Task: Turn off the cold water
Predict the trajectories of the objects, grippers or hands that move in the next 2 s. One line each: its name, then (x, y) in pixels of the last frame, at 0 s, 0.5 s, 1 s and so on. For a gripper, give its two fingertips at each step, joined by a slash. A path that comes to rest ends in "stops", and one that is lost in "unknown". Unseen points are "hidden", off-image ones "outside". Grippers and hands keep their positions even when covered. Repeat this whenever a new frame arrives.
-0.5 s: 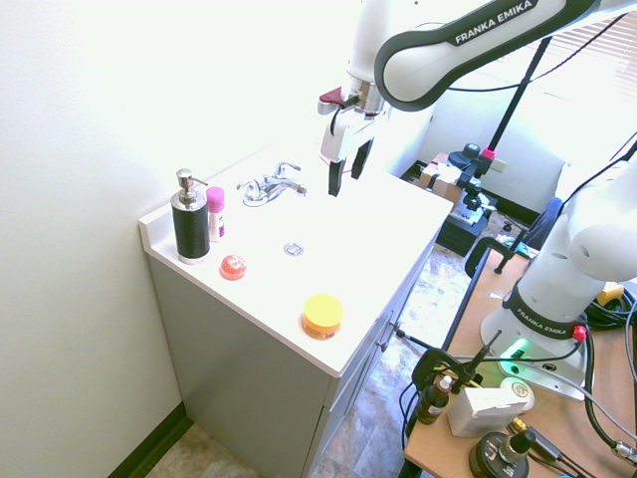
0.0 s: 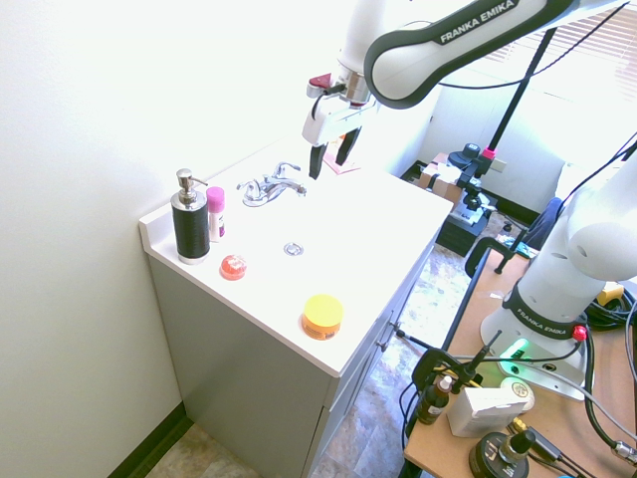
robot gripper: (314, 179)/(338, 165) (293, 173)/(319, 160) (297, 170)/(322, 158) (297, 168)/(323, 156) (293, 161)/(319, 149)

